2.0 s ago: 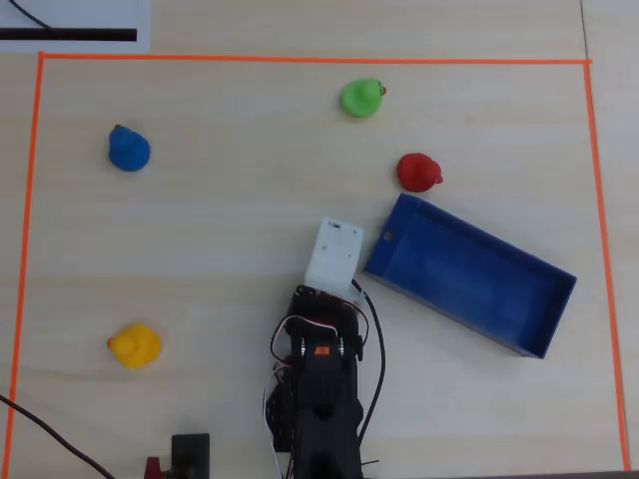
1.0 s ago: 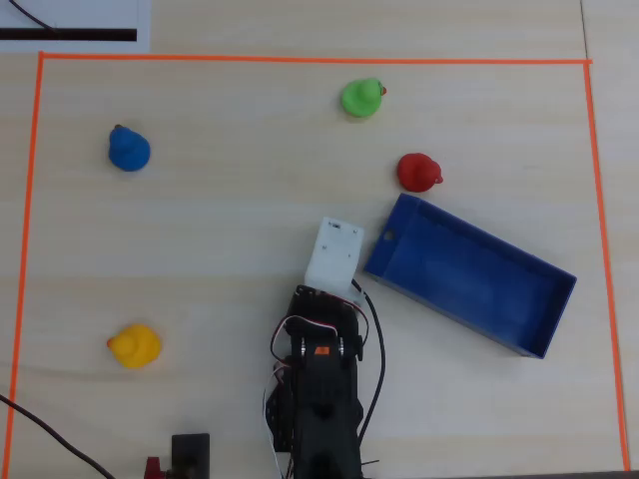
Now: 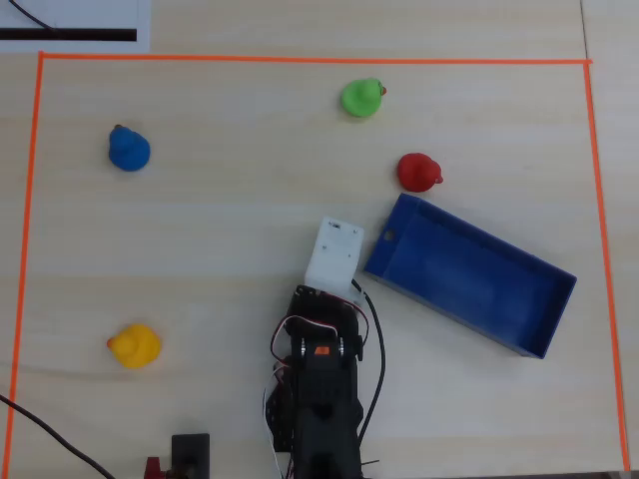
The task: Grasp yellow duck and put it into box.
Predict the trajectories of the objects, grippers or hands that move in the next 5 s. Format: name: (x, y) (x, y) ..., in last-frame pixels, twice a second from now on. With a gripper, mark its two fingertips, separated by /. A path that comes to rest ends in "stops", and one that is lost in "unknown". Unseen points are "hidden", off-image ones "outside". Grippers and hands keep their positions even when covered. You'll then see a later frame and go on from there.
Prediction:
gripper: (319, 294)/(318, 294) (319, 294)/(319, 294) (310, 287)/(279, 293) (276, 276)/(212, 311) (216, 321)/(154, 360) (173, 321)/(102, 342) (174, 328)/(105, 338) (177, 343)/(108, 351) (176, 352)/(110, 359) (162, 353)/(95, 358) (159, 343)/(92, 348)

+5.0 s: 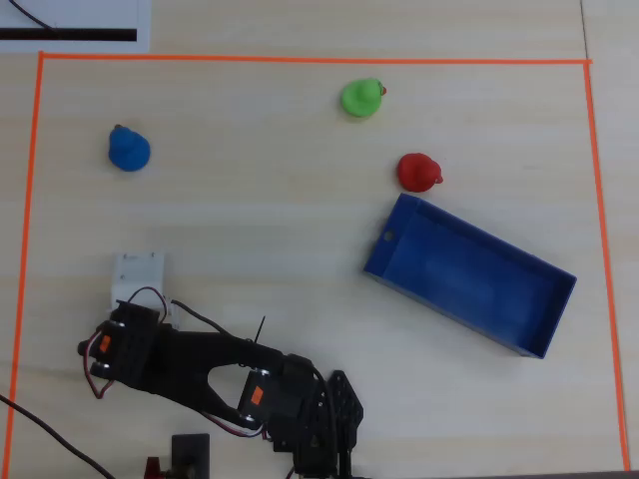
yellow rubber duck: hidden hidden (256, 183) (423, 152) hidden hidden hidden hidden (485, 296) stops
gripper: (159, 343)/(92, 348) (167, 331)/(155, 331) (253, 185)/(244, 183) (498, 176)/(491, 172) (521, 246)/(514, 241) (509, 288)/(502, 283) (511, 300)/(467, 265) (419, 207)/(419, 207) (317, 285)/(317, 285) (320, 292)/(320, 292) (325, 299)/(325, 299)

